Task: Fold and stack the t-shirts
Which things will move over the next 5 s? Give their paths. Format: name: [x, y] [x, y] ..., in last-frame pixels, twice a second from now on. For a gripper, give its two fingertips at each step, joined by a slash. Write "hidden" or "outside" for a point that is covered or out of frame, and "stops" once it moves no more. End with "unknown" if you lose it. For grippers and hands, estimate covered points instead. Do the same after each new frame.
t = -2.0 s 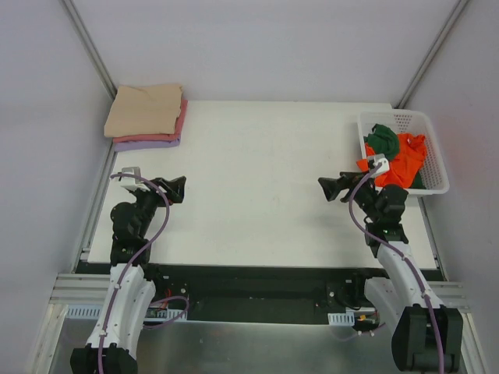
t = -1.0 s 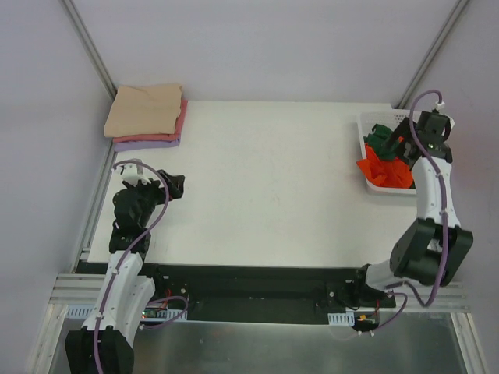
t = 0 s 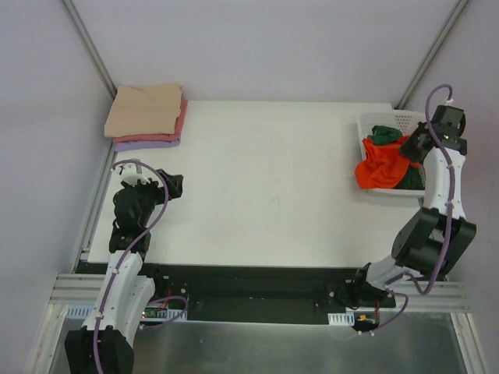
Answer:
orange t-shirt: [384, 163] [365, 135] [341, 107] [274, 157] [267, 199] [266, 199] [266, 198] [263, 195] [258, 197] [256, 205] [251, 208]
robot's left gripper: [157, 181]/[180, 175] [155, 179]/[179, 173] [156, 179]/[179, 173] [159, 184]/[180, 175] [174, 194]/[192, 183] [199, 208]/[215, 198] [207, 202]/[221, 194] [221, 197]/[221, 196] [201, 182]/[202, 182] [186, 179]/[187, 179] [192, 189]/[192, 188]
robot's right gripper: [401, 153]/[401, 153] [456, 76]/[456, 76] [385, 45]/[385, 45] [296, 137]/[300, 137] [280, 189]/[305, 183] [253, 243]/[273, 232] [264, 232]/[266, 231] [273, 220]/[274, 220] [307, 218]/[308, 218] [311, 231]/[312, 231] [295, 237]/[305, 232]

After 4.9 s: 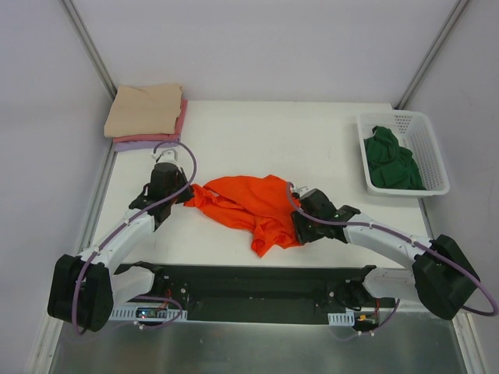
orange t-shirt: [251, 208] [250, 208] [255, 210] [256, 210] [257, 210] [256, 204] [241, 151] [230, 190] [234, 186] [258, 177] [261, 176]
robot's left gripper: [191, 188]/[192, 188] [193, 189]/[194, 189] [193, 189]/[194, 188] [192, 187]/[193, 187] [191, 188]/[192, 188] [187, 177]/[188, 177] [157, 109]/[158, 109] [105, 106]/[106, 107] [183, 72]/[187, 72] [187, 129]/[213, 129] [206, 195]/[230, 190]
robot's right gripper: [297, 239]/[306, 235] [289, 237]/[304, 229] [273, 229]/[293, 216] [271, 221]/[289, 211] [287, 211]/[289, 210] [303, 199]/[303, 199] [335, 126]/[335, 126] [395, 136]/[395, 136] [350, 156]/[351, 156] [321, 180]/[348, 180] [306, 190]/[329, 192]

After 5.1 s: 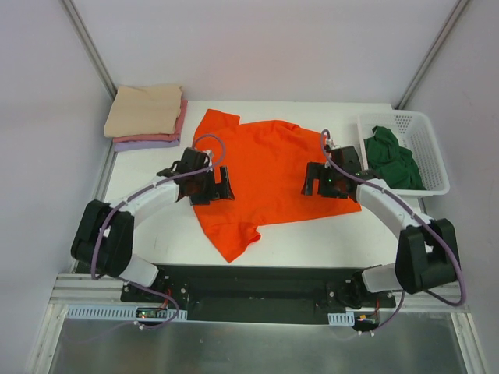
orange t-shirt: [261, 176] [254, 172] [252, 173] [252, 174] [252, 174] [253, 174] [253, 173] [253, 173] [253, 173] [253, 172] [248, 165]
robot's left gripper: [210, 202]/[233, 197] [199, 189]/[222, 181] [183, 191]/[207, 181] [186, 239]/[200, 231] [193, 238]/[198, 235] [200, 233]/[201, 233] [195, 218]/[195, 217] [193, 214]/[193, 214] [190, 216]/[191, 215] [188, 215]/[188, 214] [167, 163]/[167, 163]
robot's right gripper: [303, 192]/[326, 194] [287, 210]/[310, 210] [304, 193]/[331, 197] [327, 217]/[352, 226] [332, 219]/[357, 230] [335, 222]/[360, 233] [330, 227]/[356, 236] [326, 226]/[348, 234] [327, 226]/[338, 230] [329, 226]/[329, 226] [351, 174]/[351, 174]

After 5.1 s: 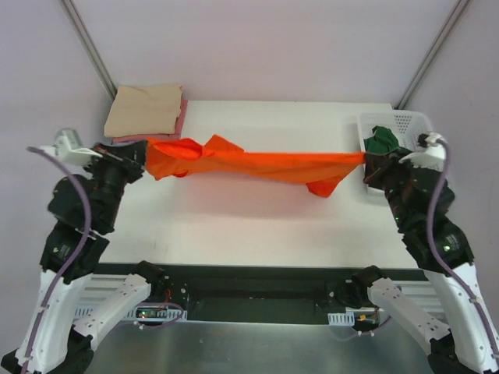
orange t-shirt: [246, 163] [251, 178] [252, 201] [252, 222] [250, 223] [250, 228] [250, 232] [250, 234] stops
robot's left gripper: [144, 139]/[145, 139] [60, 85]/[60, 85] [162, 66]/[163, 66] [205, 144]/[206, 144] [205, 134]/[205, 134] [191, 162]/[192, 162] [180, 190]/[181, 190] [182, 218]/[183, 218] [181, 237]/[186, 234] [187, 203]/[212, 189] [185, 199]/[207, 186]
robot's right gripper: [368, 154]/[368, 154] [448, 134]/[448, 134] [387, 124]/[387, 124] [337, 166]/[337, 166] [333, 158]/[333, 158] [337, 169]/[337, 169] [342, 176]/[342, 176] [341, 183]/[341, 183] [342, 197]/[345, 198] [317, 189]/[343, 192] [298, 191]/[321, 195]

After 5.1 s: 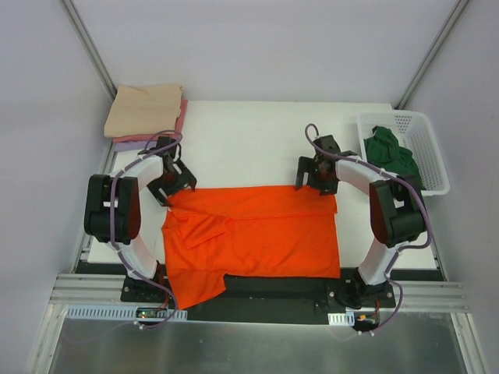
orange t-shirt: [247, 236] [251, 220] [252, 201] [252, 198] [252, 198] [252, 198] [252, 198] [253, 198] [254, 197] [255, 197] [258, 194]
robot's left gripper: [172, 204]/[194, 190] [177, 189]/[198, 175] [187, 160]/[206, 146] [172, 184]/[195, 168] [173, 260]/[194, 242] [183, 258]/[190, 254] [188, 256]/[189, 256] [197, 243]/[198, 242] [199, 239]/[200, 238] [200, 235]/[201, 234] [204, 211]/[204, 210]
robot's right gripper: [298, 189]/[321, 193] [303, 174]/[325, 181] [313, 152]/[334, 159] [315, 176]/[340, 181] [319, 206]/[344, 212] [318, 208]/[343, 215] [319, 214]/[344, 221] [318, 234]/[339, 243] [328, 239]/[338, 244] [335, 241]/[335, 241] [332, 222]/[332, 222]

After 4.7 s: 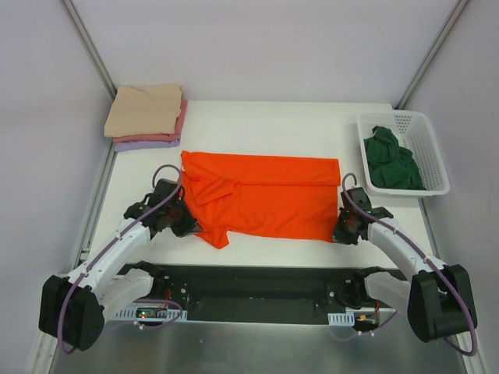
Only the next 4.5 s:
orange t-shirt: [256, 196] [257, 190] [256, 184] [256, 182] [256, 181] [256, 181] [257, 181] [265, 182] [278, 196] [281, 201]
robot's left gripper: [201, 229]/[202, 228] [204, 198]/[205, 197] [193, 172]/[194, 171] [194, 160]/[195, 159] [193, 161]/[204, 155] [191, 165]/[213, 153] [186, 199]/[207, 186] [186, 188]/[207, 175] [231, 137]/[250, 126] [234, 138]/[255, 127]
robot's right gripper: [334, 240]/[334, 240] [331, 212]/[331, 212] [336, 197]/[336, 197] [337, 189]/[337, 189] [331, 178]/[343, 183] [307, 175]/[331, 180] [299, 201]/[322, 205] [300, 208]/[323, 212] [256, 263]/[276, 256] [271, 243]/[293, 236]

